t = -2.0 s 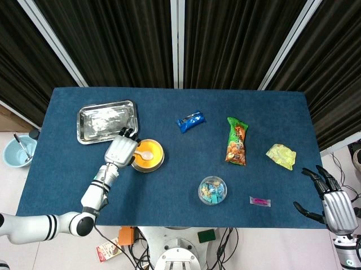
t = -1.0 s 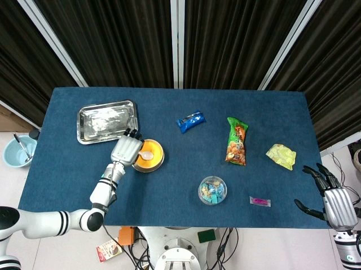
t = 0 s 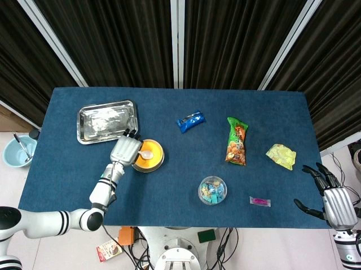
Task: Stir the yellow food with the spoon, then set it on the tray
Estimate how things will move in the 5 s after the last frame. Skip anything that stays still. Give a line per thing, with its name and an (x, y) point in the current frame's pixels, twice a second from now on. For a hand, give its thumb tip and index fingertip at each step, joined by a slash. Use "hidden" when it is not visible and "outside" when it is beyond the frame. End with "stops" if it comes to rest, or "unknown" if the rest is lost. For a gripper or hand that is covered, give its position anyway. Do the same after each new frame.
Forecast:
white plastic spoon: (139, 152) (135, 149) (134, 146) (138, 146) (141, 148) (139, 146) (130, 146) (127, 145) (133, 144) (135, 144) (136, 147)
left robot hand: (137, 153)/(141, 142) (134, 150)/(139, 140) (134, 148)/(142, 138) (137, 147)/(145, 137) (139, 148)/(146, 138) (137, 147)/(144, 136) (130, 147)/(136, 136) (128, 146)/(136, 137) (133, 145)/(139, 135) (134, 146)/(138, 135) (135, 147)/(139, 137)

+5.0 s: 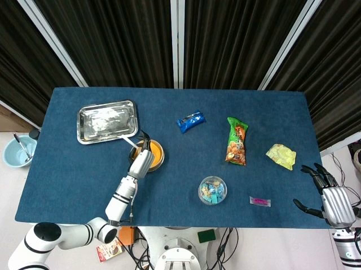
white plastic spoon: (136, 147) (140, 148) (129, 144) (128, 141) (136, 142) (133, 141) (135, 141) (135, 138) (125, 133) (113, 127) (112, 127)
left robot hand: (135, 147)/(139, 137) (138, 148)/(143, 138) (129, 145)/(136, 137) (130, 144)/(136, 135) (135, 144)/(139, 133) (131, 143)/(135, 132) (133, 143)/(137, 132) (134, 142)/(138, 130) (124, 135)/(129, 125) (111, 126)/(114, 117) (109, 124)/(109, 113)

